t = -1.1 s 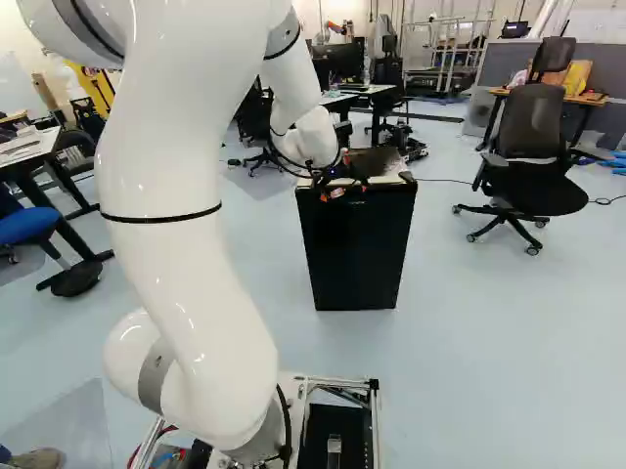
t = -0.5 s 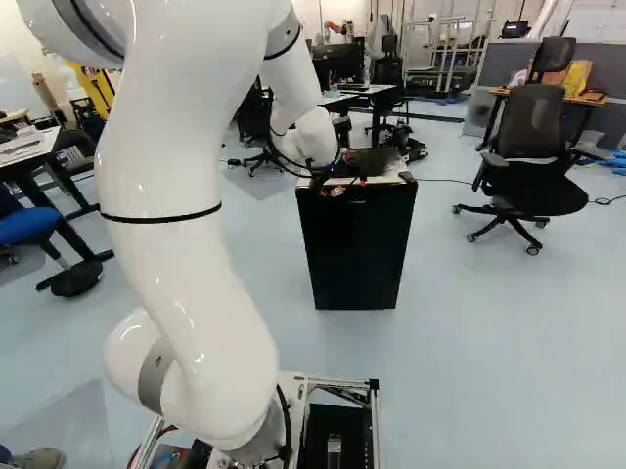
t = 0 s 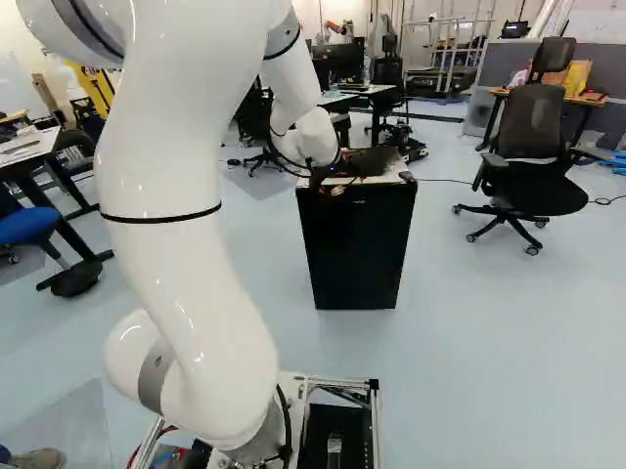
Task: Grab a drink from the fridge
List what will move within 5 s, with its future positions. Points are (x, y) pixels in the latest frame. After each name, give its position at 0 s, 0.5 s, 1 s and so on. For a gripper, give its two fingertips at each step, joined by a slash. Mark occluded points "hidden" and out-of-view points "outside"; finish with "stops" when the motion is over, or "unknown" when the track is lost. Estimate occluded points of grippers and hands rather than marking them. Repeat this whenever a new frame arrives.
black two-finger gripper: (330, 174)/(363, 178) (328, 171)/(362, 176) (323, 168)/(357, 173) (318, 166)/(351, 171) (316, 163)/(349, 167) (318, 160)/(352, 163) (321, 158)/(354, 160) (324, 158)/(356, 160) (327, 158)/(359, 159) stops

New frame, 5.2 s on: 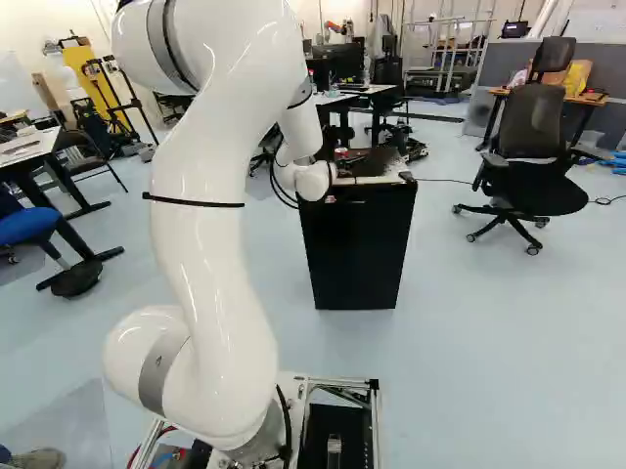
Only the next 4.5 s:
red drink can: (342, 162) (342, 162) (341, 161) (341, 153) (340, 150) (336, 152) (327, 157) (316, 168) (305, 183) (295, 199)
black two-finger gripper: (331, 158)/(362, 158) (332, 158)/(358, 159) (334, 159)/(351, 160) (333, 151)/(351, 151) (331, 148)/(350, 148) (327, 150)/(346, 150) (318, 155)/(339, 155) (306, 164)/(328, 164) (294, 179)/(318, 179) (283, 194)/(308, 194)

